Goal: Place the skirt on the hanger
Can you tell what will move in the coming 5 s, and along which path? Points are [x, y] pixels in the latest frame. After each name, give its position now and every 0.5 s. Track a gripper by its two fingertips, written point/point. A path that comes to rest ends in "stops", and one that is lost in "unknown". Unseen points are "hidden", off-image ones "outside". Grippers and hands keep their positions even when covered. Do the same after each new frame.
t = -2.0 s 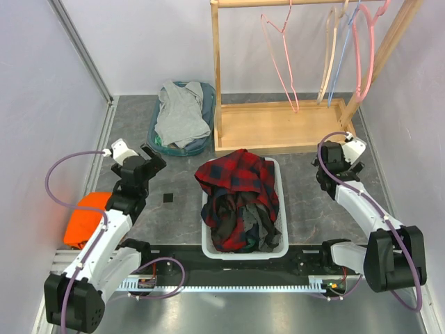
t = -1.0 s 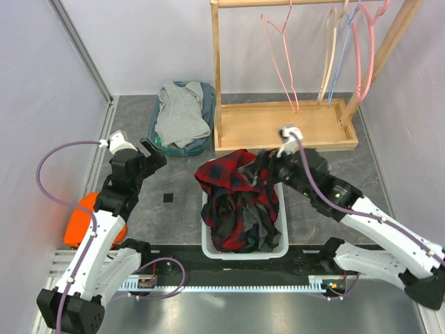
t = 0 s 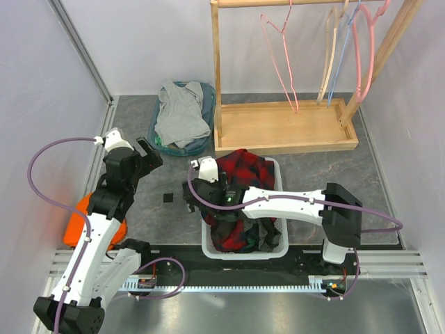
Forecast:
red plaid skirt: [237, 195] [251, 195] [272, 194] [271, 193] [270, 193] [270, 193] [272, 192] [274, 190] [268, 187] [263, 181] [285, 177]
white laundry basket with dark clothes: [245, 207] [257, 207] [277, 207] [276, 207] [276, 208] [277, 208] [278, 206] [280, 205] [277, 201] [274, 192] [290, 188]
robot's right gripper: [193, 199]/[216, 192] [216, 197]/[238, 194] [237, 189]/[258, 189] [236, 181]/[250, 181] [237, 183]/[255, 182] [241, 184]/[244, 184] [241, 180]/[245, 179] [245, 176]/[250, 174] [240, 178]/[245, 175] [227, 176]/[231, 174] [251, 175]/[255, 174]

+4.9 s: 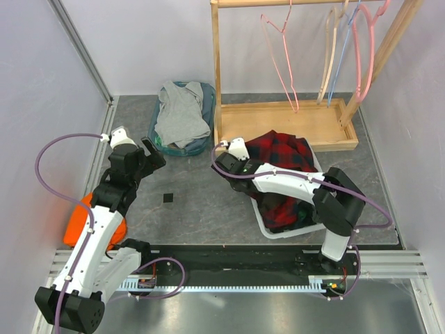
red plaid skirt: [280, 177] [301, 176] [327, 176] [334, 175] [334, 175] [349, 177] [351, 178] [351, 179] [351, 180] [354, 177] [362, 162]
white laundry basket with dark clothes: [286, 187] [305, 189] [331, 188] [339, 187] [339, 187] [355, 189] [358, 189] stops
robot's left gripper: [140, 164]/[161, 153] [141, 164]/[162, 153] [143, 164]/[163, 154] [143, 164]/[164, 154] [143, 164]/[164, 154] [144, 164]/[165, 154] [145, 164]/[165, 154] [150, 163]/[170, 153] stops
robot's right gripper: [247, 174]/[251, 173] [272, 166]/[275, 166] [299, 164]/[304, 164] [280, 169]/[303, 170] [281, 194]/[287, 194] [309, 190]/[310, 191] [301, 176]/[317, 182] [324, 161]/[349, 175] [348, 164]/[352, 167] [368, 147]/[369, 147] [391, 117]/[392, 117]

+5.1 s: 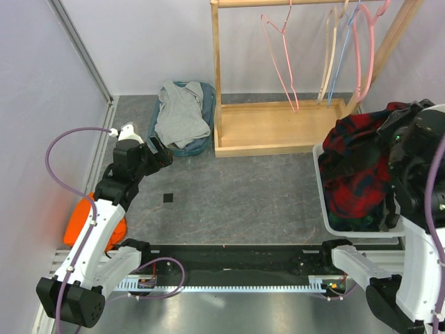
red plaid skirt: [363, 160] [363, 153] [346, 154] [301, 179] [249, 210] [242, 211] [236, 210] [233, 211] [230, 212] [231, 215] [231, 216]
robot's left gripper: [151, 161]/[171, 152] [151, 161]/[171, 152] [149, 160]/[169, 151] [149, 161]/[169, 152] [148, 160]/[168, 151] [142, 159]/[163, 150] [169, 155]/[189, 150] [199, 161]/[216, 160] [223, 168]/[240, 172] [239, 174]/[256, 182] [242, 176]/[242, 176]
robot's right gripper: [396, 113]/[396, 113] [388, 93]/[389, 94] [360, 92]/[361, 91] [295, 146]/[295, 146] [237, 178]/[237, 177] [200, 217]/[214, 207] [226, 198]/[246, 191] [243, 212]/[243, 212] [240, 230]/[242, 230] [236, 237]/[252, 234] [244, 235]/[254, 236]

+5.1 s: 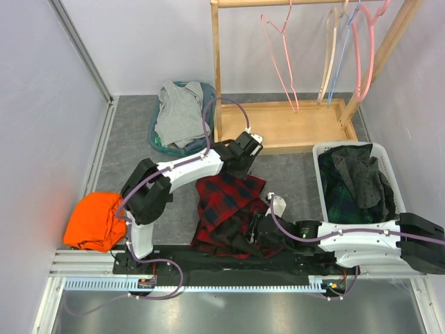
red plaid skirt: [232, 216] [234, 216] [235, 217] [236, 218] [238, 219] [238, 219] [239, 220] [239, 212] [239, 196] [231, 194] [240, 188]
robot's left gripper: [242, 175]/[242, 175] [243, 148]/[256, 155] [251, 178]/[268, 188] [257, 181]/[269, 190] [253, 185]/[265, 194] [259, 182]/[275, 193] [260, 195]/[260, 195] [257, 166]/[257, 166] [223, 131]/[223, 131] [186, 128]/[186, 128] [188, 96]/[188, 96]
robot's right gripper: [245, 235]/[255, 235] [253, 235]/[258, 236] [257, 236]/[257, 236] [257, 236]/[257, 236] [261, 237]/[261, 237] [260, 237]/[260, 237] [262, 238]/[262, 238] [263, 236]/[263, 236] [266, 212]/[266, 212] [268, 167]/[268, 167] [316, 107]/[316, 107]

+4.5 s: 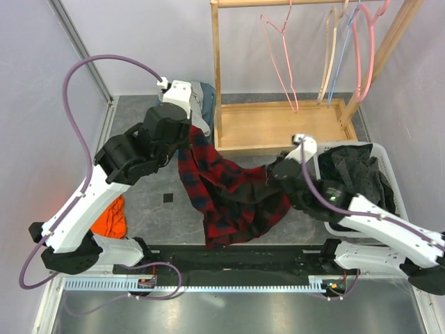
red plaid skirt: [231, 193] [240, 188] [249, 183] [244, 192] [242, 196] [242, 196] [242, 198] [242, 200] [242, 201] [238, 205] [233, 208]
wooden clothes rack with hangers: [299, 83] [299, 83] [299, 83] [299, 83] [299, 83] [299, 83] [305, 83] [311, 83] [316, 83] stops
robot's left gripper: [186, 128]/[186, 128] [188, 96]/[188, 96] [185, 135]/[185, 135] [161, 188]/[179, 183] [163, 163]/[184, 158] [199, 135]/[219, 133] [215, 127]/[233, 126] [224, 144]/[236, 143] [228, 152]/[228, 152] [212, 161]/[213, 161] [205, 164]/[206, 164]
robot's right gripper: [268, 166]/[268, 166] [316, 107]/[316, 107] [260, 155]/[260, 155] [226, 224]/[244, 215] [258, 167]/[282, 169] [270, 173]/[291, 177] [272, 184]/[292, 188] [272, 186]/[293, 190] [275, 185]/[296, 190] [283, 177]/[304, 182] [287, 182]/[287, 182]

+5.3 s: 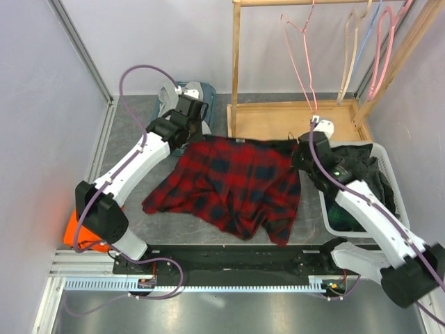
red plaid skirt: [232, 185] [228, 186] [227, 197] [227, 199] [227, 199] [224, 189] [231, 156] [222, 196] [222, 205] stops
robot's left gripper: [196, 136]/[197, 136] [179, 129]/[180, 129] [179, 189]/[192, 187] [188, 188]/[205, 186] [196, 189]/[198, 189] [192, 171]/[192, 171] [169, 107]/[169, 107] [181, 165]/[181, 165] [191, 183]/[191, 183] [195, 182]/[195, 182] [196, 182]/[196, 182]
robot's right gripper: [296, 156]/[296, 156] [292, 146]/[292, 146] [282, 200]/[282, 200] [275, 194]/[293, 196] [281, 192]/[289, 193] [296, 175]/[296, 175] [311, 118]/[311, 118] [291, 171]/[291, 171] [288, 149]/[313, 153] [308, 77]/[338, 84] [342, 46]/[364, 56]

